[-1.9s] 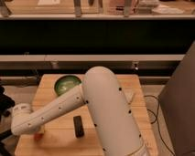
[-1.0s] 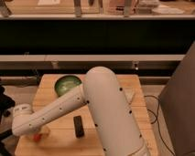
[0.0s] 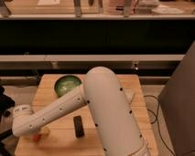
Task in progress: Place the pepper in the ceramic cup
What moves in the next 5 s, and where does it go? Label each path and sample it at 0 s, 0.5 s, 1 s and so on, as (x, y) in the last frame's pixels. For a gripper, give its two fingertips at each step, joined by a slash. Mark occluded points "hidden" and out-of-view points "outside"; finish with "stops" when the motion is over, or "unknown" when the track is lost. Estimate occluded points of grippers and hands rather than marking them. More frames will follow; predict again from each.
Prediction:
red pepper: (38, 136) (38, 136) (36, 136) (35, 134) (35, 131) (35, 128) (35, 127) (36, 126) (39, 124) (43, 122) (47, 119)
robot's right gripper: (46, 133)/(23, 134) (42, 134)/(28, 134) (35, 134)/(33, 134) (34, 131)/(32, 131) (35, 129)/(33, 129) (36, 127)/(32, 127) (37, 126)/(34, 126) (38, 124)/(35, 124) (39, 122)/(38, 122) (43, 120)/(41, 120) (48, 118)/(47, 118)

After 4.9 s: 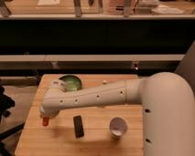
red pepper: (46, 120) (49, 118) (54, 114) (58, 111) (63, 109) (68, 106) (74, 105) (80, 105) (84, 105) (89, 106) (92, 108)
robot's right gripper: (48, 118)/(46, 118) (52, 115)/(50, 115) (55, 112)/(54, 112) (60, 109)/(58, 109) (65, 107)/(64, 106) (72, 104)/(71, 104) (76, 103)/(75, 103) (81, 103)/(80, 102) (86, 103)/(85, 102) (92, 104)/(91, 103) (96, 105)/(94, 104)

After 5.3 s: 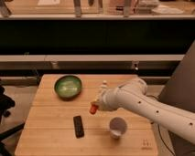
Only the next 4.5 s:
red pepper: (94, 109) (99, 111) (104, 113) (107, 115) (110, 118) (111, 119) (112, 120) (112, 121) (112, 121) (112, 116)
robot's right gripper: (97, 106)/(96, 105) (102, 108)/(101, 107) (107, 111)/(106, 110) (110, 113)/(109, 112) (112, 115)/(111, 114) (114, 118)/(113, 117) (115, 118)/(113, 116) (119, 124)/(108, 111) (121, 127)/(107, 109) (121, 127)/(106, 109)

